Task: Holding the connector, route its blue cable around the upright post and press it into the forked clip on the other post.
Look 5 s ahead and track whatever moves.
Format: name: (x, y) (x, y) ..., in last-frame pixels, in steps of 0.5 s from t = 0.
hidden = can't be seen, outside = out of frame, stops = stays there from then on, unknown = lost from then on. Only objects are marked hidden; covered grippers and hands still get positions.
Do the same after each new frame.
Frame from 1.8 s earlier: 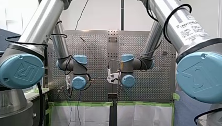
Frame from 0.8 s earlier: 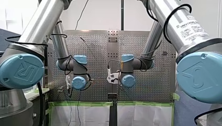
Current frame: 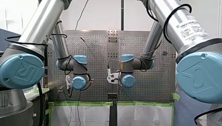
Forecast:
robot's right gripper: (119, 74) (119, 74) (119, 74) (119, 74) (119, 74) (119, 74) (119, 74) (119, 74) (119, 74) (113, 78) (110, 82)

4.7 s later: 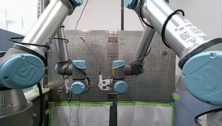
blue cable with connector: (79, 101) (81, 100) (82, 92) (81, 87) (79, 83) (76, 79) (73, 77) (76, 77) (77, 78) (78, 78) (79, 79)
robot's left gripper: (87, 80) (88, 78) (86, 70) (85, 58) (81, 47) (73, 37) (70, 26) (72, 30) (71, 36) (75, 42) (76, 43)
robot's right gripper: (110, 81) (111, 78) (111, 64) (110, 49) (111, 41) (109, 35) (107, 30) (106, 32) (106, 35) (109, 38) (112, 44)

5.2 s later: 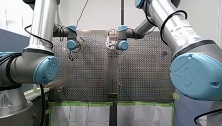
blue cable with connector: (80, 79) (82, 80) (85, 81) (86, 82) (86, 82) (88, 80) (90, 80) (91, 80) (94, 80) (95, 81) (95, 82)
robot's left gripper: (77, 45) (77, 46) (78, 49) (77, 49) stops
robot's right gripper: (113, 45) (114, 48) (116, 54) (124, 60) (129, 65) (135, 69) (139, 78) (140, 93) (143, 108) (145, 115) (146, 117)

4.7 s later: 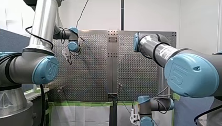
blue cable with connector: (95, 82) (95, 82) (94, 81) (94, 80) (94, 79) stops
robot's left gripper: (77, 50) (77, 50) (76, 50) (76, 50) (75, 51) (74, 51) (74, 51) (69, 51) (66, 41) (67, 26) (72, 15)
robot's right gripper: (146, 117) (145, 114) (144, 104) (144, 93) (145, 92) (144, 91) (142, 86) stops

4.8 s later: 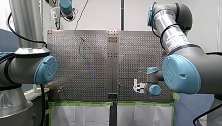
robot's left gripper: (69, 17) (76, 22) (77, 31) (76, 32) (75, 32) (76, 32) (79, 34) (83, 42) (83, 54) (85, 48) (87, 45)

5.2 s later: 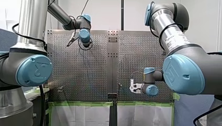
robot's left gripper: (87, 45) (84, 45) (82, 46) (84, 46) (86, 46) (85, 48) (85, 53) (84, 58) (87, 64) (87, 72) (87, 78)

